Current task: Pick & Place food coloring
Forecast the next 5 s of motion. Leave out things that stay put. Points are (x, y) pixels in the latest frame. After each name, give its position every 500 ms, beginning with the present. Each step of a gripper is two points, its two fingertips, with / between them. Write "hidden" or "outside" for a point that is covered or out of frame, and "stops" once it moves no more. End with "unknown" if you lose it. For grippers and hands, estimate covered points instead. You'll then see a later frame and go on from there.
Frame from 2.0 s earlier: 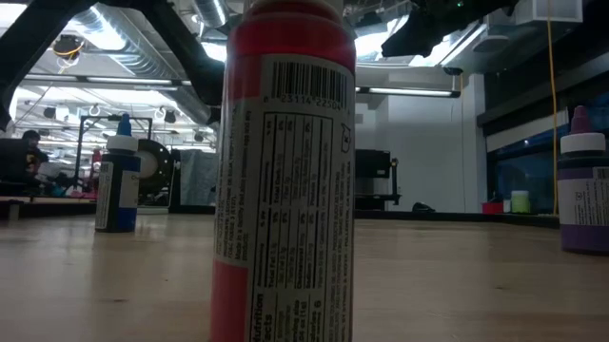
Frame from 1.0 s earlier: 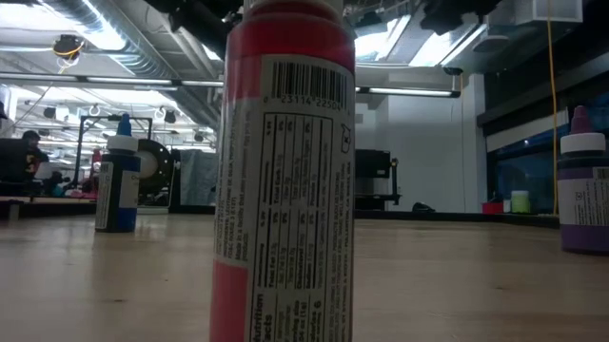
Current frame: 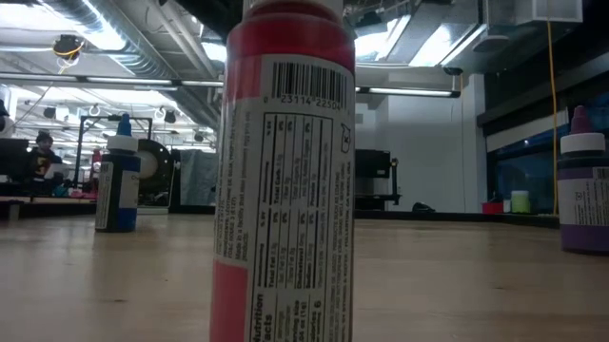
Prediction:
right gripper: outside outside outside outside outside outside outside outside (368, 59)/(375, 67) (356, 63)/(363, 70) (343, 68)/(352, 74)

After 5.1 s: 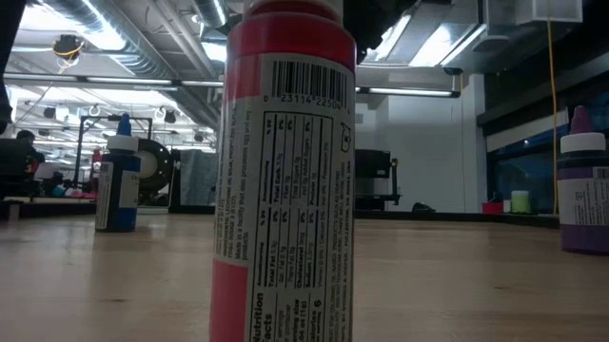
right gripper: (341, 68)/(349, 74) (340, 68)/(348, 73) (339, 67)/(348, 73) (338, 65)/(347, 71) (337, 64)/(345, 69) (339, 57)/(348, 64) (345, 44)/(357, 52) (352, 31)/(366, 41) (355, 26)/(370, 36) stops

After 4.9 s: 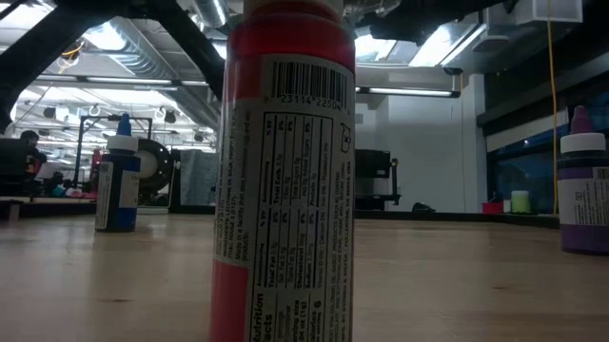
right gripper: (355, 26)/(370, 36) (355, 26)/(370, 36) (355, 26)/(370, 36) (355, 26)/(370, 36) (355, 26)/(370, 36) (371, 38)/(376, 46) (376, 63)/(379, 69) (370, 90)/(373, 96) (339, 127)/(347, 132) (338, 172)/(349, 176) (332, 175)/(343, 178)

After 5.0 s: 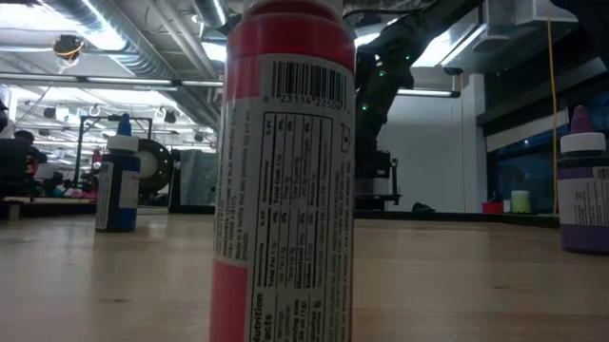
left gripper: outside outside outside outside outside outside outside outside outside (183, 53)/(191, 61) (149, 79)/(164, 92)
right gripper: (332, 175)/(343, 178) (332, 158)/(341, 161) (329, 92)/(338, 96) (328, 98)/(337, 102) (318, 143)/(326, 146) (315, 162)/(324, 166) (315, 165)/(324, 169) (313, 165)/(327, 169) (320, 120)/(332, 125) (330, 81)/(339, 87) (351, 65)/(357, 73)

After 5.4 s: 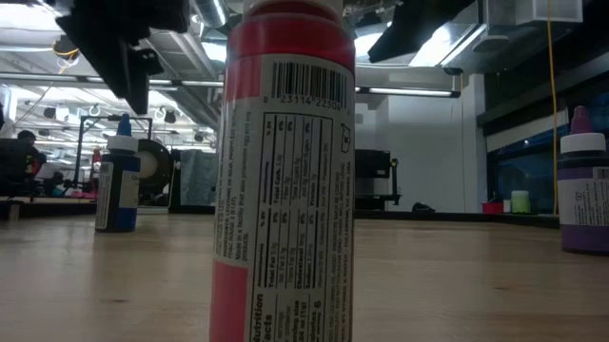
blue food coloring bottle: (118, 181) (117, 181) (116, 181) (147, 140) (192, 86) hidden hidden hidden hidden hidden hidden
left gripper: (122, 99)/(143, 116) (118, 132)/(135, 143) (115, 164)/(128, 170) (148, 139)/(156, 143) (204, 90)/(207, 95) (227, 99)/(231, 103) outside outside outside outside outside

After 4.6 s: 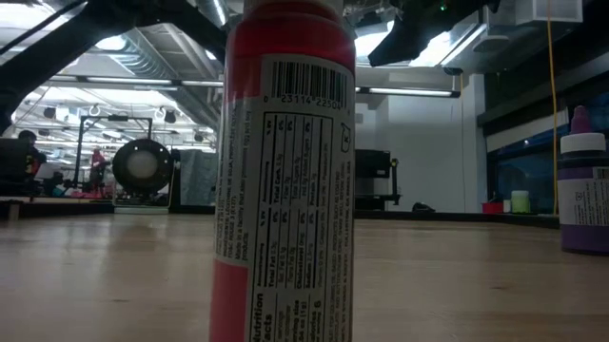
right gripper: (367, 56)/(372, 66) (367, 56)/(372, 66) (367, 56)/(372, 66) (369, 59)/(373, 68) (372, 62)/(375, 70) (418, 59)/(422, 62) (509, 28)/(536, 13) (563, 62)/(551, 69) (597, 120)/(564, 126) (599, 175)/(572, 170) (595, 193)/(578, 189)

